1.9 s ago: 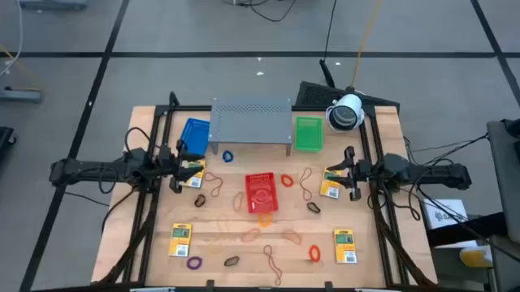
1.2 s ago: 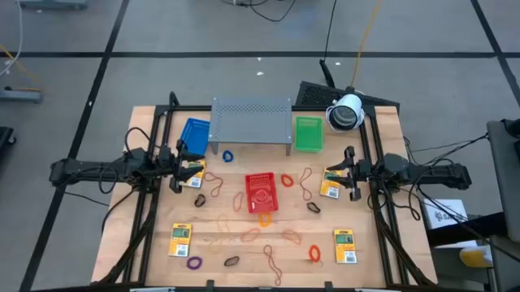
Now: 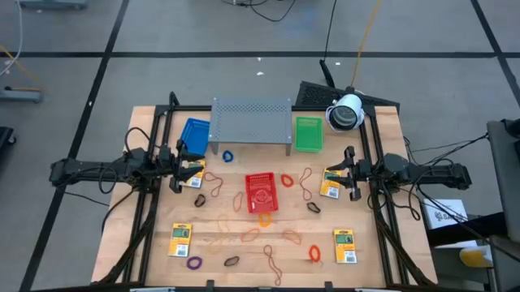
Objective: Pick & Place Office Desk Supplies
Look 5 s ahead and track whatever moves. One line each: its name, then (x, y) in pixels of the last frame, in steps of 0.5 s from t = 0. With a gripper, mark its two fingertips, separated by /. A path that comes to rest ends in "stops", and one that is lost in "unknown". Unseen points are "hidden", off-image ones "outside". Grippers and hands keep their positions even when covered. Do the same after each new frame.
robot's left gripper: (205, 158)/(204, 168) (205, 158)/(204, 168) (205, 158)/(204, 168) (205, 158)/(204, 168) (205, 158)/(204, 168) (205, 158)/(204, 168) (203, 153)/(202, 164) (203, 152)/(202, 163) (203, 151)/(203, 162) (195, 137)/(198, 147) (193, 137)/(195, 148)
robot's right gripper: (326, 179)/(325, 171) (326, 179)/(325, 171) (326, 179)/(325, 171) (326, 179)/(325, 171) (326, 179)/(325, 171) (326, 179)/(325, 171) (326, 176)/(326, 169) (333, 174)/(332, 167) (337, 171)/(336, 163) (331, 167)/(331, 160) (318, 159)/(319, 153)

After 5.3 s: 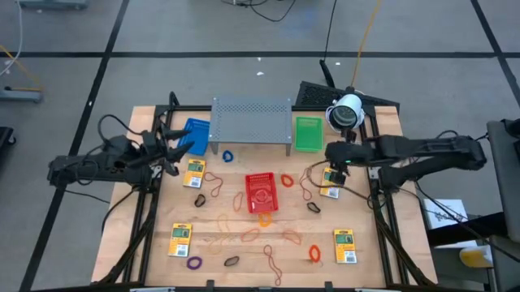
yellow stationery pack: (331, 182) (331, 182) (331, 182) (331, 182) (330, 183) (329, 185) (326, 189) (323, 189) (319, 188) (315, 178) (310, 160)
robot's right gripper: (327, 161)/(328, 155) (331, 173)/(333, 168) (333, 178)/(335, 173) (334, 169)/(336, 164) (336, 171)/(338, 166) (330, 174)/(332, 169) (327, 177)/(329, 172) (326, 183)/(326, 183) (327, 183)/(327, 183) (319, 171)/(319, 171) (316, 155)/(316, 155)

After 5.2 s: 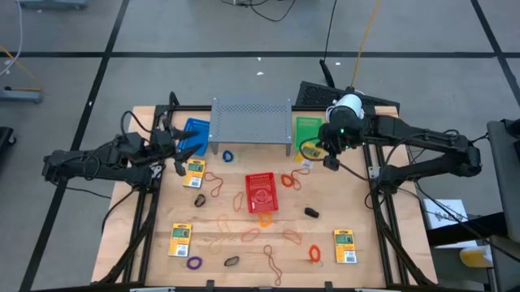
yellow stationery pack: (308, 154) (319, 129) (317, 126) (313, 123) (310, 129) (309, 132) stops
robot's left gripper: (202, 134)/(206, 145) (205, 134)/(209, 145) (202, 126)/(207, 137) (200, 123)/(205, 134) (200, 124)/(206, 135) (201, 125)/(206, 136) (204, 130)/(208, 141) (224, 150)/(225, 162) stops
robot's right gripper: (317, 144)/(317, 144) (324, 119)/(324, 119) (319, 118)/(319, 118) (316, 113)/(316, 113) (313, 116)/(315, 108) (303, 134)/(305, 122) (298, 166)/(300, 155) (301, 195)/(304, 184) (309, 217)/(312, 207) (312, 217)/(316, 208) (312, 217)/(316, 208)

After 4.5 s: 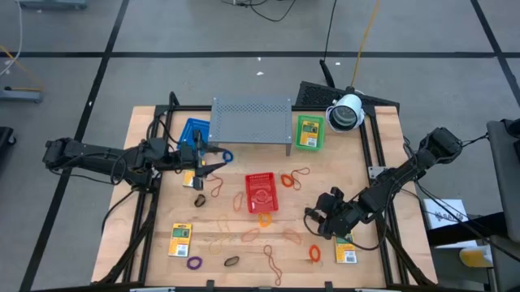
black hair tie: (311, 213) (311, 213) (310, 210) (309, 208) (302, 203) (290, 195) (278, 187) (269, 177) stops
robot's left gripper: (227, 151)/(227, 163) (227, 151)/(227, 164) (227, 151)/(227, 164) (227, 151)/(227, 164) (227, 151)/(227, 164) (227, 151)/(227, 164) (236, 166)/(235, 178) (251, 172)/(250, 184) (256, 169)/(256, 182) (258, 164)/(258, 177) (263, 167)/(262, 179)
robot's right gripper: (312, 217)/(316, 208) (312, 217)/(316, 208) (311, 212)/(316, 204) (312, 208)/(312, 207) (309, 207)/(309, 206) (294, 197)/(294, 197) (276, 185)/(276, 184) (268, 179)/(268, 179) stops

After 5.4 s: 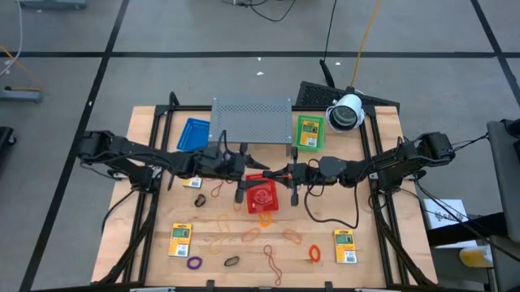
black hair tie: (266, 174) (266, 174) (266, 174) (266, 174) (266, 174) (263, 170) (259, 166) (239, 163) (199, 155) (186, 128) hidden
robot's left gripper: (270, 169)/(269, 181) (271, 169)/(271, 181) (270, 165)/(271, 177) (270, 167)/(270, 179) (270, 168)/(270, 178) (270, 176)/(270, 176) (269, 172)/(269, 173) (239, 156)/(239, 156) (197, 130)/(197, 131) (187, 121)/(188, 121) (194, 118)/(194, 118)

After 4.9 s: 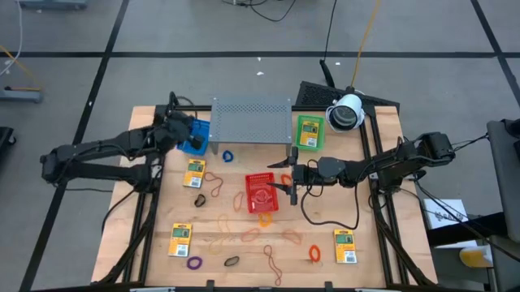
robot's left gripper: (193, 118)/(194, 118) (195, 122)/(195, 122) (197, 126)/(201, 129) (199, 132)/(206, 139) (206, 147)/(210, 156) (219, 163)/(221, 174) (233, 181)/(233, 192) (232, 216)/(230, 228) (221, 238)/(219, 251) (225, 251)/(221, 264) (225, 252)/(221, 264)
robot's right gripper: (266, 182)/(267, 167) (266, 181)/(268, 166) (266, 181)/(268, 166) (266, 181)/(268, 166) (266, 181)/(268, 166) (270, 192)/(270, 177) (278, 210)/(277, 195) (282, 222)/(279, 207) (283, 228)/(281, 212) stops

